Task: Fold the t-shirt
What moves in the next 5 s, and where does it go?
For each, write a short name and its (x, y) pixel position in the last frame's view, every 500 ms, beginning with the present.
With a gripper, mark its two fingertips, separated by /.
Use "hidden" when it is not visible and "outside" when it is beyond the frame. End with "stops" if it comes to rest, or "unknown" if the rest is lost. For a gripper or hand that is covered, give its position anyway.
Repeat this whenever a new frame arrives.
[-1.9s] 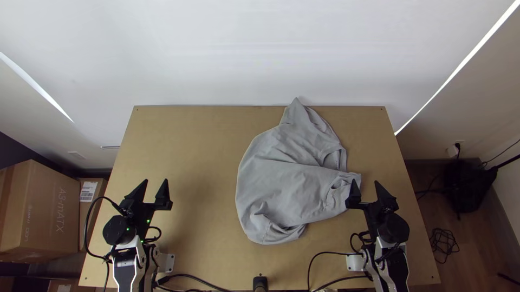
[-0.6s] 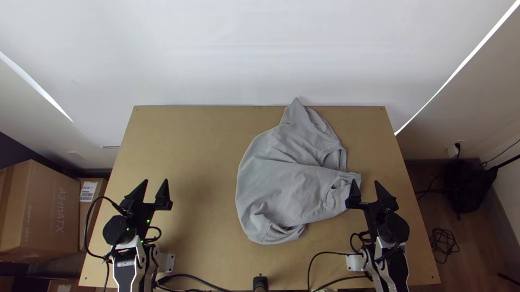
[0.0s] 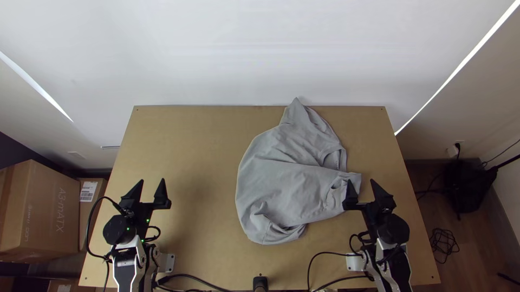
robot's left gripper: (145, 180)/(168, 180) (139, 137)/(165, 139) (161, 111)/(186, 113) (168, 121)/(192, 123) (167, 125)/(190, 125) (165, 127)/(188, 127) (159, 130)/(182, 128) (175, 143)/(198, 144) (209, 146)/(229, 151) (231, 157)/(248, 162) (238, 161)/(255, 167)
robot's right gripper: (347, 179)/(371, 179) (354, 150)/(382, 148) (344, 108)/(371, 107) (334, 104)/(354, 110) (324, 113)/(342, 119) (316, 115)/(334, 120) (312, 119)/(330, 124) (319, 119)/(339, 123) (339, 119)/(361, 124) (340, 121)/(364, 126) (341, 116)/(365, 122)

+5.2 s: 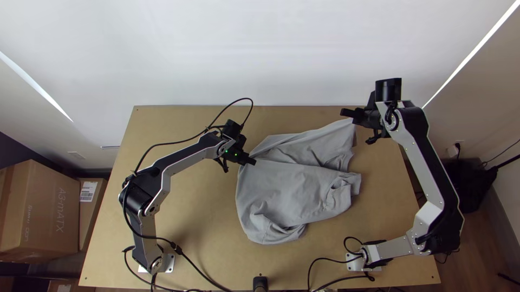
gray t-shirt: (294, 179) (271, 145) (272, 136) (271, 155) (273, 165) stops
robot's left gripper: (239, 159)/(256, 166) (206, 107)/(227, 109) (222, 129)/(222, 129) (243, 198)/(245, 200) (239, 207)/(251, 225) (225, 181)/(241, 192) (217, 177)/(233, 177) (213, 174)/(227, 169) (215, 176)/(229, 170) (218, 174)/(232, 168) (221, 174)/(234, 168)
robot's right gripper: (343, 113)/(367, 119) (349, 93)/(374, 100) (353, 94)/(378, 101) (356, 106)/(380, 113) (359, 110)/(383, 117) (356, 129)/(380, 136) (354, 135)/(378, 141) (352, 135)/(376, 141) stops

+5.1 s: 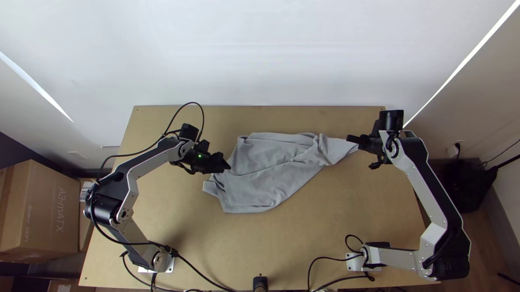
gray t-shirt: (271, 167) (271, 167) (268, 165) (258, 150) (250, 119) (258, 126) (276, 162) (256, 208) (257, 217) (259, 207) (262, 181)
robot's left gripper: (221, 175)/(235, 168) (222, 174)/(236, 167) (220, 167)/(233, 160) (179, 127)/(195, 119) (132, 79)/(155, 74) (46, 46)/(82, 36) outside (85, 138)/(113, 136) (155, 158)/(176, 156) (175, 143)/(194, 140) (177, 114)/(195, 110)
robot's right gripper: (350, 138)/(373, 144) (350, 140)/(373, 146) (350, 137)/(373, 143) (353, 111)/(378, 115) (342, 52)/(369, 56) outside/(434, 6) outside (380, 109)/(403, 107) (326, 135)/(347, 137) (320, 121)/(338, 126) (323, 91)/(341, 98)

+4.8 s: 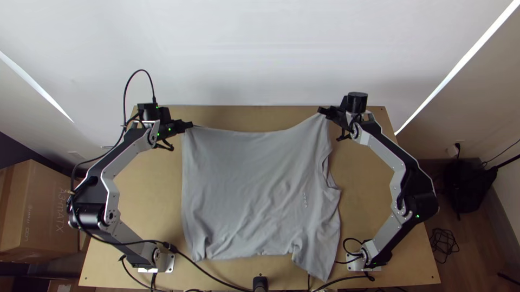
gray t-shirt: (260, 194) (265, 162) stops
robot's left gripper: (179, 127)/(196, 124) (179, 104)/(196, 100) (160, 91)/(180, 87) (140, 104)/(164, 102) (134, 122)/(159, 119) (137, 126)/(161, 123) (137, 126)/(161, 123) (147, 149)/(171, 149) (169, 188)/(187, 202) (181, 213)/(192, 234) (193, 215)/(203, 234)
robot's right gripper: (318, 104)/(336, 111) (323, 83)/(340, 89) (339, 82)/(358, 92) (369, 128)/(384, 144) (346, 177)/(360, 191) (338, 184)/(351, 196) (329, 186)/(342, 196) stops

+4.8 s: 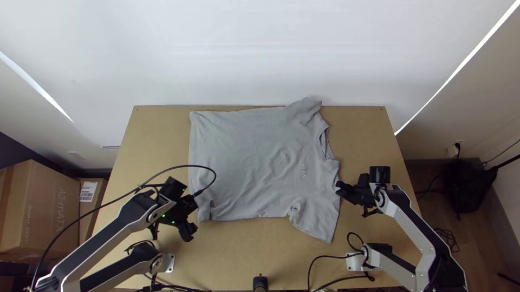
gray t-shirt: (265, 165) (265, 165) (265, 165) (266, 161) (268, 156) (264, 124) (261, 92) (259, 133) (258, 193) (264, 225) (263, 216)
robot's left gripper: (189, 214)/(199, 234) (197, 214)/(207, 233) (200, 212)/(210, 230) (184, 198)/(197, 214) (180, 187)/(195, 200) (153, 121)/(178, 129) (91, 54)/(128, 61) outside/(22, 47) outside/(42, 116) (142, 168)/(169, 176) (162, 147)/(184, 152)
robot's right gripper: (328, 186)/(344, 197) (329, 186)/(344, 196) (329, 186)/(344, 196) (334, 182)/(350, 192) (338, 178)/(356, 187) (356, 112)/(378, 117) (397, 34)/(426, 40) outside (509, 92)/outside (352, 154)/(372, 157) (334, 143)/(352, 149)

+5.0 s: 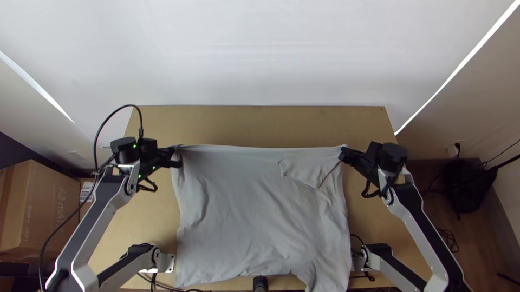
gray t-shirt: (263, 216) (260, 191) (259, 174) (258, 170) (258, 173) (258, 177) stops
robot's left gripper: (162, 147)/(184, 152) (171, 125)/(190, 127) (177, 114)/(195, 115) (177, 116)/(194, 114) (177, 126)/(193, 123) (176, 138)/(193, 136) (173, 145)/(190, 143) (152, 141)/(171, 139) (144, 144)/(165, 143) (141, 148)/(162, 148) (143, 152)/(165, 152)
robot's right gripper: (334, 143)/(352, 149) (325, 123)/(342, 130) (318, 112)/(334, 119) (317, 107)/(333, 114) (318, 118)/(334, 126) (316, 131)/(333, 139) (316, 138)/(333, 145) (335, 135)/(354, 143) (335, 184)/(353, 197) (330, 200)/(348, 210) (321, 201)/(339, 208)

